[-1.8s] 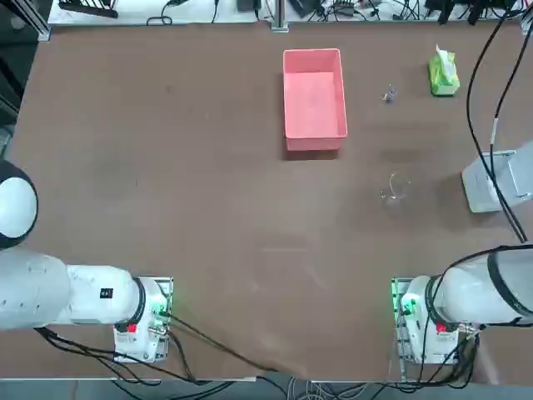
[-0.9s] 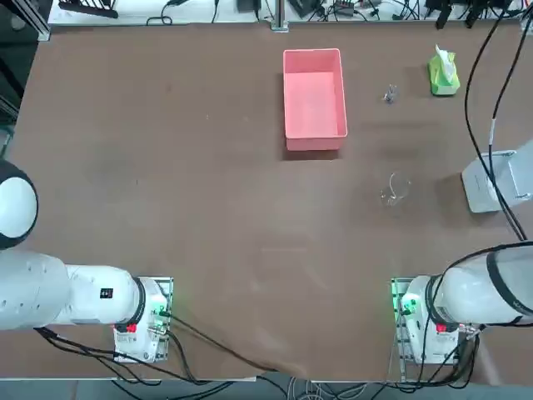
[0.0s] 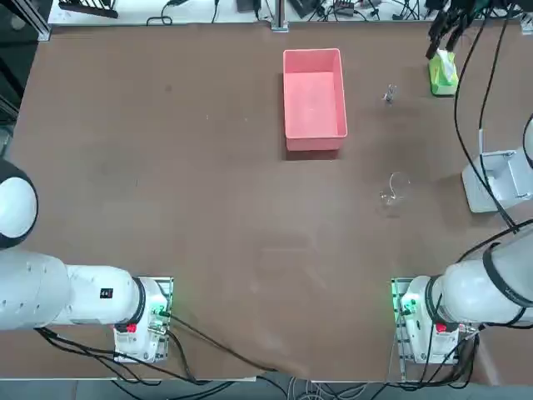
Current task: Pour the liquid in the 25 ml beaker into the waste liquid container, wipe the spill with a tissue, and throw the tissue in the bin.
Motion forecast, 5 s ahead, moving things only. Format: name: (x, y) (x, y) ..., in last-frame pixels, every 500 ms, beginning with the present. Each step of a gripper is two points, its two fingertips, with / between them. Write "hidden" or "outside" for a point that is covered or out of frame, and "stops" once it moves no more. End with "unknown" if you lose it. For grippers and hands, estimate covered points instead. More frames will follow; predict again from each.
right gripper: (428, 58)/(449, 50) (424, 69)/(438, 61) (420, 80)/(428, 68) (416, 91)/(418, 73) (412, 100)/(411, 78) (407, 103)/(406, 81) (402, 105)/(401, 82) (399, 107)/(398, 85) (397, 110)/(395, 88) stops

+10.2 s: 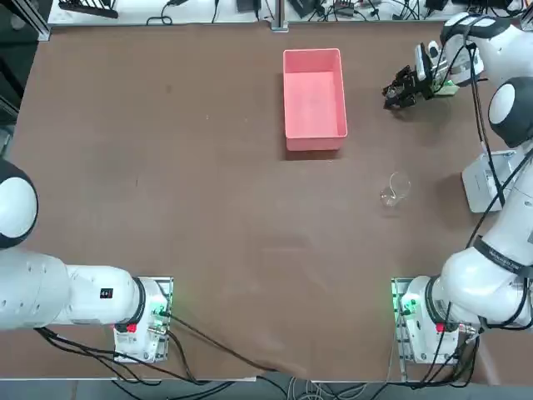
small glass beaker: (390, 94) (388, 87) (383, 63) (377, 56) (369, 53) (363, 52) (358, 52) (355, 52) hidden hidden hidden
right gripper: (385, 107)/(383, 93) (384, 99)/(382, 84) (379, 75)/(377, 60) (373, 70)/(371, 55) (365, 68)/(364, 53) (360, 68)/(360, 52) (358, 68)/(356, 52) (354, 68)/(353, 53) (349, 68)/(347, 53) (343, 68)/(342, 54) (337, 69)/(335, 55)

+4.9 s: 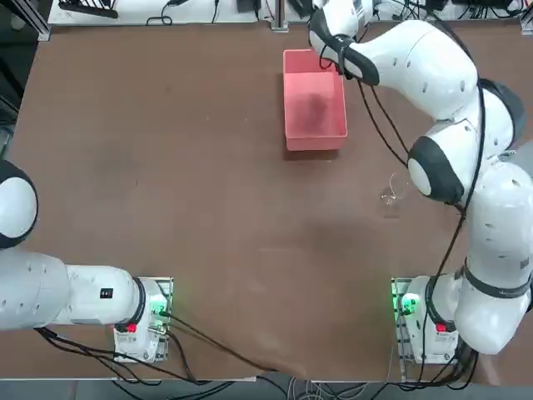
right gripper: (338, 69)/(336, 55) (333, 70)/(331, 56) (332, 71)/(331, 57) (331, 72)/(329, 58) (328, 73)/(326, 61) (325, 76)/(323, 65) (321, 79)/(320, 70) stops

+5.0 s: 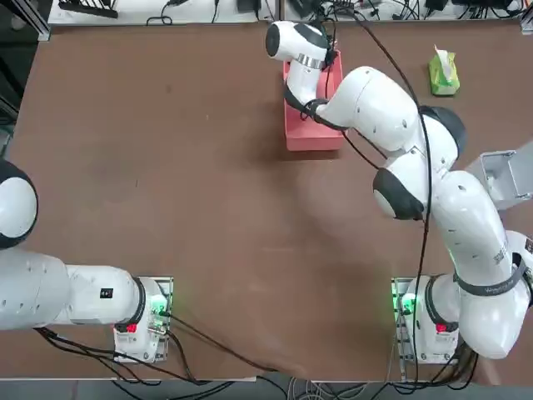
small glass beaker: hidden hidden hidden (373, 50) (381, 55) (388, 65) (389, 75) (389, 83) (388, 89) (389, 92) (390, 93)
right gripper: (319, 81)/(319, 72) (329, 73)/(328, 60) (348, 67)/(347, 53) (366, 66)/(367, 51) (378, 70)/(378, 55) (384, 80)/(383, 65) (386, 89)/(384, 74) (386, 97)/(384, 82) (385, 100)/(383, 85) stops

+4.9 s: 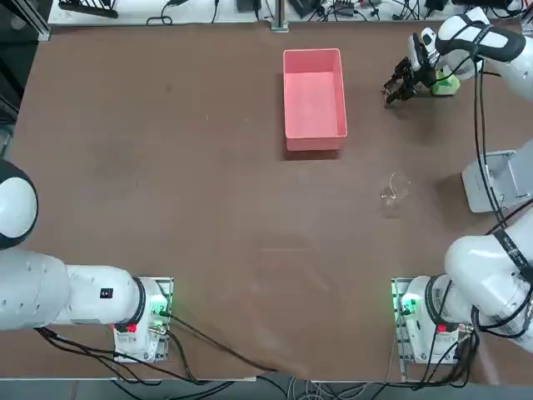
right gripper: (387, 102)/(385, 87) (390, 102)/(387, 83) (392, 102)/(390, 80) (408, 89)/(406, 66) (423, 75)/(422, 52) (427, 65)/(433, 44) (427, 63)/(440, 49) (428, 68)/(448, 62) (430, 70)/(449, 64) (432, 71)/(445, 66) (434, 71)/(439, 66)

